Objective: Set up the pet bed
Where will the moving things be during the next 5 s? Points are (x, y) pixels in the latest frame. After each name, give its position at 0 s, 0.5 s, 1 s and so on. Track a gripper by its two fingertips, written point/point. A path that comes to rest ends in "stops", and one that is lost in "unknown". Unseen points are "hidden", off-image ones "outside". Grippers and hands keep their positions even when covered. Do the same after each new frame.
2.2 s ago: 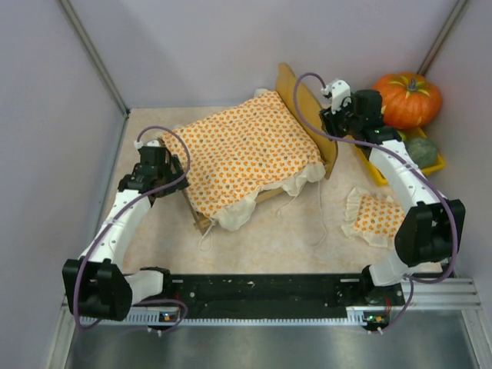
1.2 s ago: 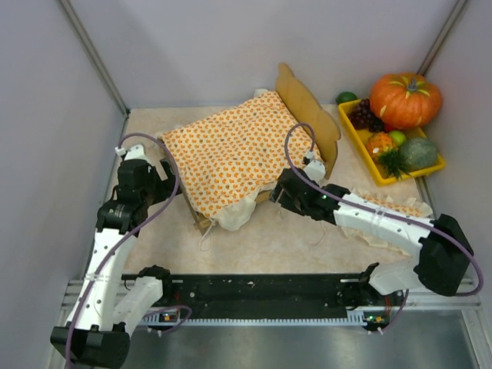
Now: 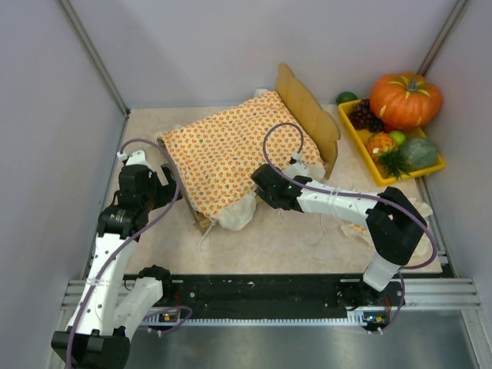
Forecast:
wooden pet bed frame: (252, 155) (249, 154) (253, 151) (261, 157) (254, 164) (250, 168) stops
orange patterned ruffled mattress with ties: (242, 156) (240, 155) (248, 157) (259, 168) (259, 179) (259, 184) stops
robot's left gripper: (152, 197)/(178, 187) (149, 197)/(176, 188) (142, 193)/(170, 184) (142, 192)/(170, 183) (143, 192)/(172, 184) (146, 192)/(174, 183) (148, 193)/(176, 185) (154, 193)/(181, 185) stops
robot's right gripper: (260, 190)/(267, 195) (267, 188)/(269, 189) (299, 170)/(301, 169) (310, 162)/(312, 161) (299, 150)/(300, 148) (287, 133)/(294, 118) (330, 97)/(364, 88) (327, 194)/(346, 204) (318, 200)/(334, 210) (324, 205)/(333, 211) (325, 203)/(326, 204)

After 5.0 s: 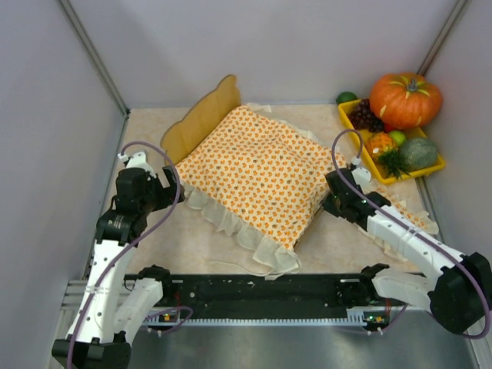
wooden pet bed frame: (248, 167) (233, 164) (231, 174) stops
orange patterned ruffled mattress with ties: (258, 184) (242, 175) (242, 182) (242, 182) (242, 182) (242, 182) (240, 182) (236, 182) stops
robot's left gripper: (155, 196)/(182, 188) (169, 193)/(194, 190) (194, 190)/(215, 200) (237, 191)/(258, 208) (293, 198)/(310, 222) (301, 208)/(308, 219) (298, 208)/(298, 208) (285, 186)/(285, 186) (283, 185)/(283, 185) (281, 185)/(281, 185) (278, 183)/(278, 183)
robot's right gripper: (325, 203)/(326, 204) (315, 179)/(316, 179) (308, 166)/(310, 165) (325, 153)/(355, 152) (342, 186)/(369, 197) (336, 198)/(362, 210) (328, 204)/(349, 211) (317, 212)/(324, 213) (303, 219)/(310, 218) (302, 216)/(304, 216) (296, 222)/(296, 222)

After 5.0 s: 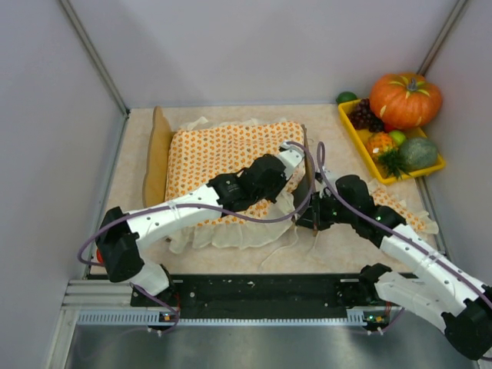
robot's left gripper: (278, 183)/(278, 183) (273, 181)/(273, 181) (271, 182)/(271, 182) (269, 181)/(269, 181) (269, 181)/(269, 181) (268, 181)/(268, 181) (268, 181)/(268, 181) (266, 181)/(266, 181) (258, 178)/(258, 178) stops
robot's right gripper: (296, 222)/(296, 222) (287, 221)/(287, 221) (289, 220)/(300, 216) (302, 217)/(314, 211) (306, 218)/(306, 218) (309, 206)/(309, 206) (301, 174)/(301, 174) (296, 170)/(296, 170) (299, 209)/(307, 207) (293, 217)/(301, 216) (288, 199)/(288, 199)

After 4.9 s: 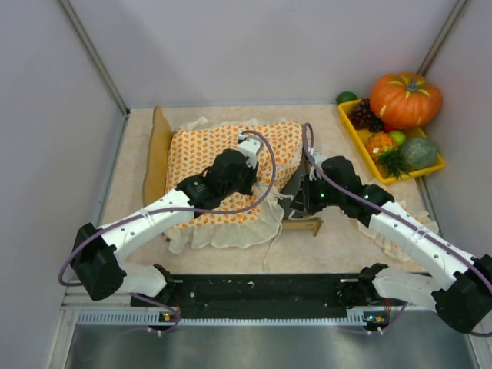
robot's right gripper: (290, 205)/(290, 205) (283, 190)/(284, 190) (279, 185)/(279, 185) (282, 190)/(282, 190) (298, 184)/(298, 184) (291, 192)/(291, 192) (297, 203)/(297, 203) (286, 190)/(286, 190) (287, 205)/(299, 202) (302, 211)/(308, 210) (294, 230)/(294, 230)

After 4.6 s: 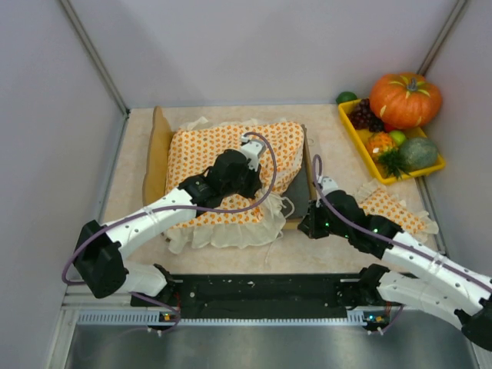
orange patterned ruffled mattress with ties: (231, 181) (230, 179) (228, 176) (225, 172) (225, 172) (226, 172) (233, 171) stops
robot's left gripper: (261, 184)/(261, 184) (259, 182)/(259, 182) (253, 177)/(253, 177) (253, 177)/(253, 177) (253, 177)/(253, 177) (263, 182)/(264, 182) (264, 178)/(281, 186) (243, 188)/(263, 194) (227, 194)/(249, 198) (212, 197)/(235, 199) (205, 194)/(229, 196)
robot's right gripper: (299, 226)/(299, 226) (294, 225)/(294, 225) (279, 218)/(290, 217) (278, 219)/(290, 215) (286, 218)/(286, 218) (314, 255)/(314, 255) (313, 239)/(331, 242) (302, 228)/(318, 227) (301, 229)/(303, 228) (321, 245)/(321, 245) (332, 245)/(332, 245)

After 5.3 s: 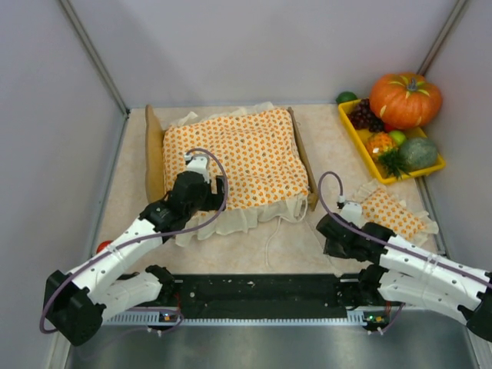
wooden pet bed frame: (228, 165) (228, 165) (228, 165) (222, 164) (214, 156) stops
orange patterned ruffled mattress with ties: (233, 171) (233, 171) (233, 171) (229, 170) (222, 163) stops
robot's left gripper: (200, 193)/(225, 195) (197, 193)/(223, 195) (210, 198)/(234, 201) (218, 200)/(242, 206) (235, 211)/(259, 221) (242, 224)/(265, 234) (244, 223)/(266, 230) (241, 223)/(262, 228) (241, 225)/(263, 231) (243, 226)/(264, 234) (244, 227)/(265, 235)
robot's right gripper: (326, 247)/(333, 248) (321, 180)/(341, 185) (307, 174)/(319, 174) (307, 179)/(308, 179) (295, 177)/(296, 177) (300, 187)/(320, 192) (288, 221)/(304, 222) (283, 220)/(285, 220) (302, 214)/(302, 214) (315, 218)/(315, 218) (311, 217)/(322, 217)

